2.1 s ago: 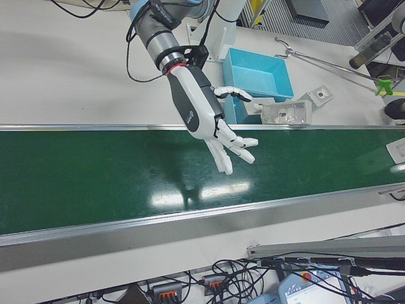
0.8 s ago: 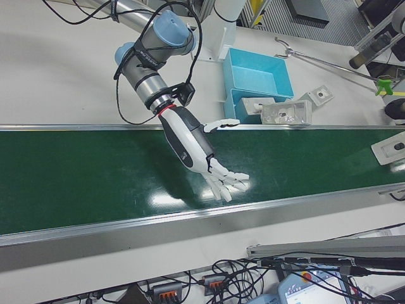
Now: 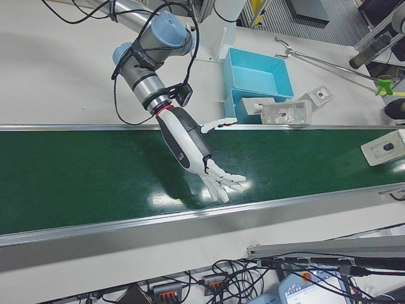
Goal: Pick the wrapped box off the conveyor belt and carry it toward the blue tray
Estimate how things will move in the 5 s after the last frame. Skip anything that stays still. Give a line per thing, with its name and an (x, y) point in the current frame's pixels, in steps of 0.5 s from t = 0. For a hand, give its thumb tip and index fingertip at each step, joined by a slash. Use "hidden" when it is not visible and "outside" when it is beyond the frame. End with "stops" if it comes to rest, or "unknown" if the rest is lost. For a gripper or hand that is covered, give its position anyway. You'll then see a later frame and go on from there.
wrapped white box: (389, 147) (384, 147) (378, 147) (373, 147) (365, 148) (358, 148) (350, 149) (342, 149) (334, 149) (326, 149) (317, 150)

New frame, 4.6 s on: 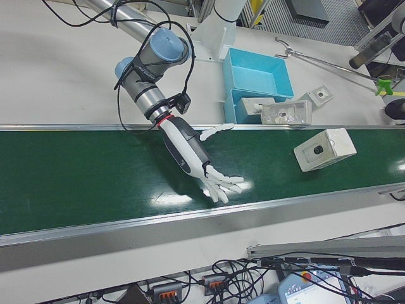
wrapped white box: (325, 149) (316, 150) (307, 150) (298, 150) (288, 151) (278, 151) (268, 151) (260, 150) (255, 145) (250, 141) (271, 124)
five-fingered robot hand: (234, 125)/(244, 179) (234, 126)/(244, 181) (235, 126)/(245, 183) (240, 124)/(251, 182) (244, 121)/(256, 181) (246, 121)/(258, 180) (246, 123)/(257, 179) (243, 124)/(257, 174) (237, 125)/(256, 166) (231, 126)/(255, 158) (253, 113)/(278, 140)

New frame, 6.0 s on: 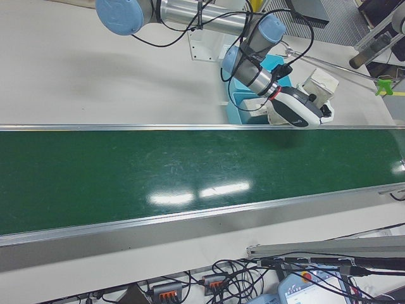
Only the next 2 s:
wrapped white box: (318, 88) (326, 91) (335, 93) hidden hidden
white carton: (259, 110) (262, 110) (265, 110) (264, 106) (263, 102)
box in shiny clear wrap: (290, 114) (292, 114) (295, 115) (290, 116) (283, 118)
five-fingered robot hand: (302, 85)/(330, 103) (314, 84)/(339, 105) (326, 83)/(348, 107) (328, 71)/(357, 104) (329, 57)/(364, 99)

